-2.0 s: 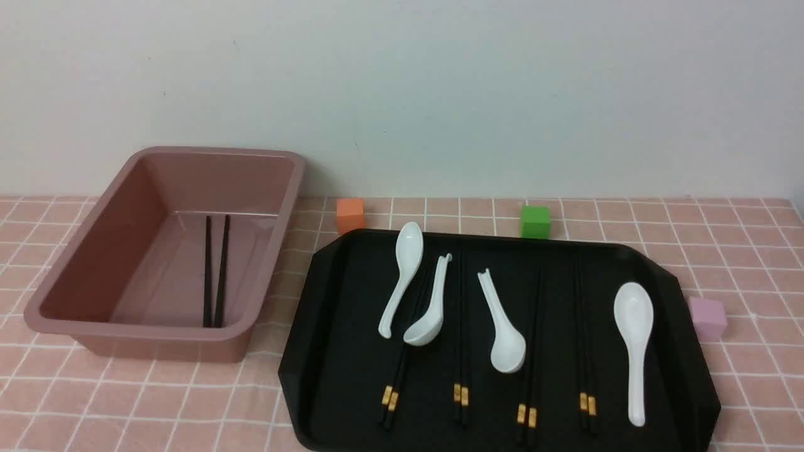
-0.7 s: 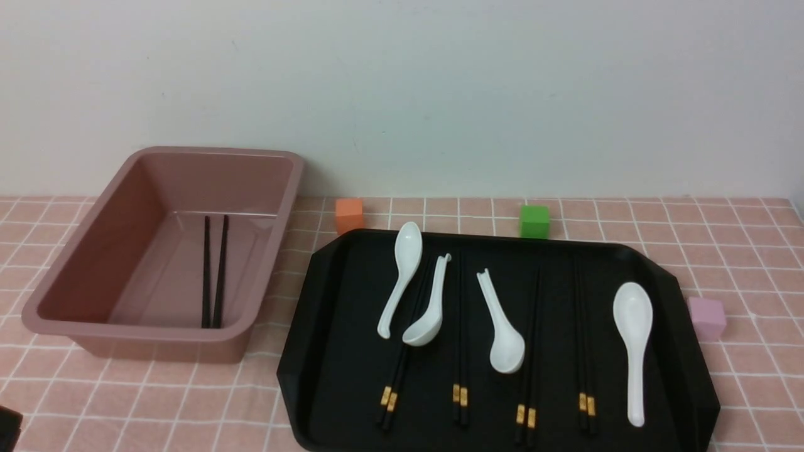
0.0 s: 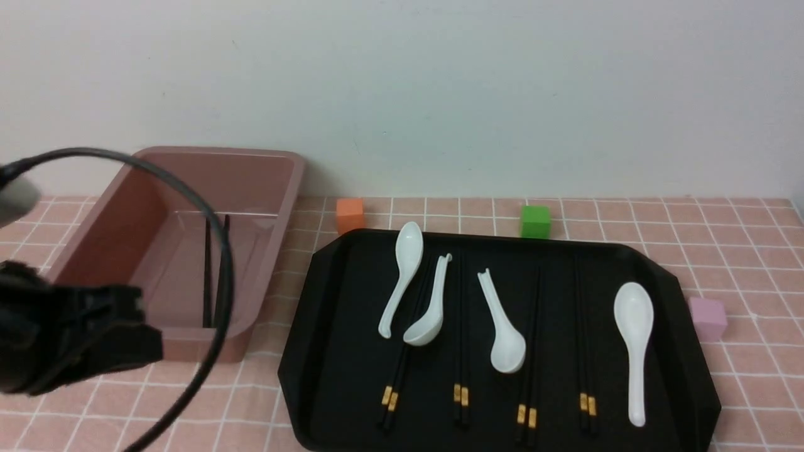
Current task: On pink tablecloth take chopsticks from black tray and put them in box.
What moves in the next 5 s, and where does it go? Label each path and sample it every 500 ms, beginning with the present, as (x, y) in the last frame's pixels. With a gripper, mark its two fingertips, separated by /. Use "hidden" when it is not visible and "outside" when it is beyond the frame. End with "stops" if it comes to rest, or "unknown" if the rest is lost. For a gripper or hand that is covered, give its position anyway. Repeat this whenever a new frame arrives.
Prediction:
black chopstick pair with gold bands: (407, 343) (407, 343) (407, 343) (407, 343) (407, 343) (412, 340) (422, 284) (391, 164) (161, 185) (162, 218) (192, 271)
black chopstick pair with gold bands: (461, 340) (461, 340) (461, 340) (461, 340) (461, 340) (474, 339) (478, 343) stops
white soup spoon: (430, 308) (430, 308) (430, 308) (430, 308) (430, 308) (465, 315) (470, 318) stops
robot's left gripper: (143, 353)/(155, 348) (361, 388)/(361, 388) (394, 374)/(406, 379) (382, 377)/(413, 393) (381, 381)/(411, 397) (389, 385)/(401, 391) (386, 366)/(398, 371) (349, 225)/(364, 230) (137, 239)/(153, 239) (139, 267)/(154, 267) (107, 229)/(157, 228)

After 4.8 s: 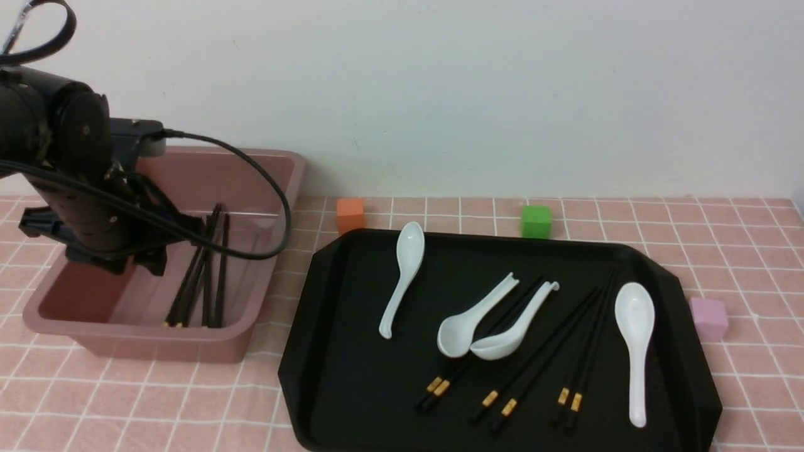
robot's left gripper: (124, 264)/(160, 265) (54, 125)/(76, 123) outside outside outside outside outside stops

